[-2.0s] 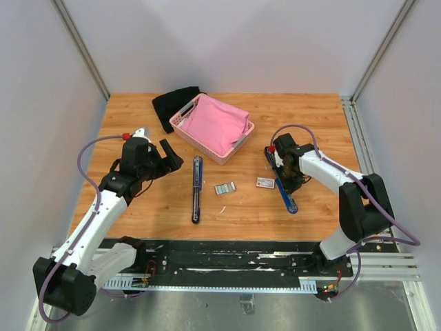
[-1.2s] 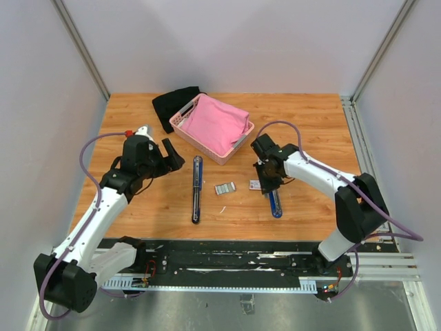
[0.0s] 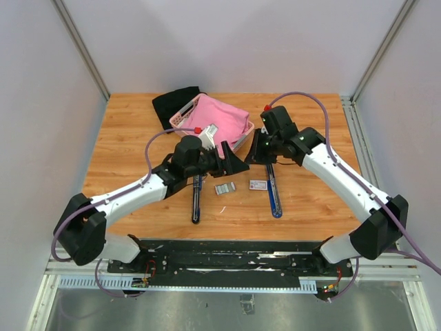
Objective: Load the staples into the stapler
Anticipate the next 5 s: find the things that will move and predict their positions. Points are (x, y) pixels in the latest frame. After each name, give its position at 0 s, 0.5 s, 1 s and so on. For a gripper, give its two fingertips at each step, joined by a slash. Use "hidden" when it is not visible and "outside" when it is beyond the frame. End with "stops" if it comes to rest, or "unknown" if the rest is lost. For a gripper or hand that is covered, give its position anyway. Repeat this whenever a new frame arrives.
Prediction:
robot's left gripper: (237, 169)/(249, 167) (247, 170)/(253, 169) (250, 170)/(252, 169) (252, 169)/(253, 169) (252, 170)/(254, 170) (250, 170)/(257, 170) (225, 165)/(240, 165) (204, 173)/(220, 169) stops
robot's right gripper: (246, 161)/(249, 162) (246, 161)/(248, 162) (244, 161)/(250, 162) (246, 160)/(250, 162) (247, 158)/(252, 159) (249, 158)/(252, 158) (270, 167)/(273, 167) (275, 179)/(278, 179) (275, 182)/(278, 182) stops

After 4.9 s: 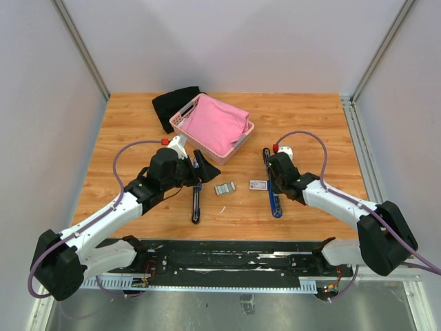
robot's left gripper: (203, 174)/(219, 170) (203, 174)/(219, 170) (197, 178)/(214, 173) (192, 184)/(209, 177) (200, 185)/(209, 181) (210, 186)/(217, 184) (213, 189)/(218, 187) (215, 188)/(216, 188) (216, 188)/(221, 186) (222, 183)/(226, 183) (222, 183)/(223, 183)
robot's right gripper: (274, 185)/(277, 184) (272, 188)/(280, 188) (264, 166)/(274, 165) (237, 180)/(244, 178) (227, 182)/(233, 180) (225, 185)/(231, 183) (225, 185)/(230, 183) (229, 182)/(232, 181) (233, 180)/(236, 179) (230, 177)/(234, 176) (231, 182)/(234, 181)

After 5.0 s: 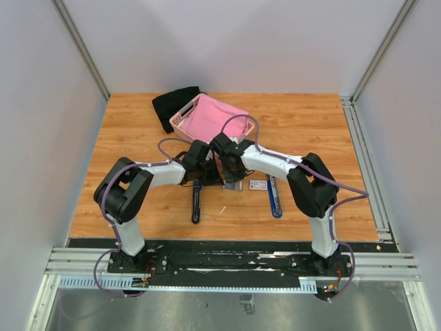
robot's right gripper: (231, 182)/(234, 181) (233, 181)/(238, 180) (237, 180)/(242, 179) (240, 181)/(245, 180) (235, 188)/(241, 187) (232, 189)/(239, 188) (232, 190)/(239, 189) (232, 191)/(239, 190) (233, 198)/(239, 196) stops

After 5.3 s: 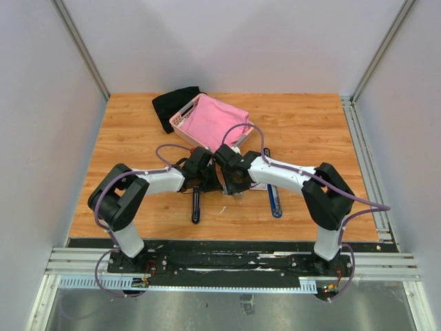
silver staple strip: hidden hidden hidden hidden hidden hidden hidden hidden (247, 188) (246, 188) (241, 165)
robot's left gripper: (222, 188)/(222, 188) (222, 188)/(222, 188) (221, 188)/(221, 188) (221, 189)/(222, 189) (223, 189)/(223, 189) (222, 188)/(222, 188) (215, 193)/(219, 192) (207, 183)/(219, 180) (205, 180)/(218, 177) (204, 180)/(217, 176) (205, 169)/(218, 166)
robot's right gripper: (232, 193)/(238, 191) (231, 193)/(237, 192) (230, 192)/(236, 190) (234, 195)/(241, 193) (239, 192)/(244, 191) (241, 186)/(247, 185) (243, 188)/(248, 186) (244, 185)/(247, 185) (243, 184)/(245, 183) (244, 185)/(245, 185) (239, 159)/(240, 159)

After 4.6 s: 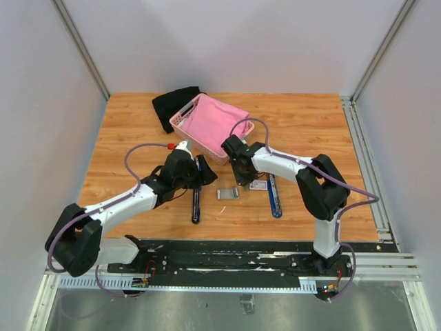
silver staple strip: (246, 188) (240, 160) (233, 155) (228, 151) (228, 151) (230, 153) (234, 160) (235, 175) (235, 180) (236, 179) (243, 176)
robot's left gripper: (202, 179)/(216, 175) (209, 165)/(221, 163) (226, 150)/(231, 156) (233, 154)/(235, 158) (234, 153)/(234, 154) (234, 155)/(235, 156) (238, 168)/(238, 169) (237, 183)/(237, 184) (237, 186)/(237, 187) (237, 184)/(237, 188) (212, 164)/(221, 169)
robot's right gripper: (244, 184)/(244, 184) (236, 154)/(237, 154) (227, 145)/(227, 145) (227, 144)/(227, 144) (227, 146)/(227, 146) (230, 147)/(230, 146) (240, 141)/(244, 139) (237, 170)/(239, 166) (233, 177)/(235, 173) (233, 177)/(233, 176) (257, 172)/(259, 171)

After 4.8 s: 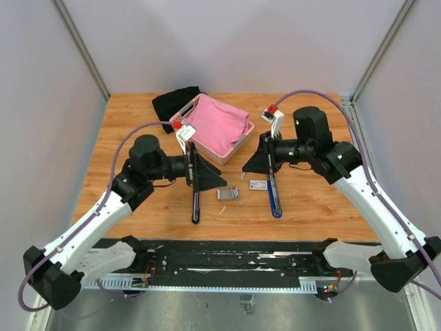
robot's left gripper: (221, 173)/(227, 181) (210, 163)/(221, 165) (207, 164)/(219, 165) (207, 166)/(219, 166) (207, 167)/(219, 168) (207, 167)/(218, 168) (207, 168)/(218, 169) stops
robot's right gripper: (243, 169)/(245, 168) (274, 175)/(277, 174) (275, 181)/(278, 180) (275, 191)/(278, 191) (275, 192)/(278, 192) (276, 194)/(279, 194) (276, 194)/(279, 194) (276, 198)/(281, 198) stops

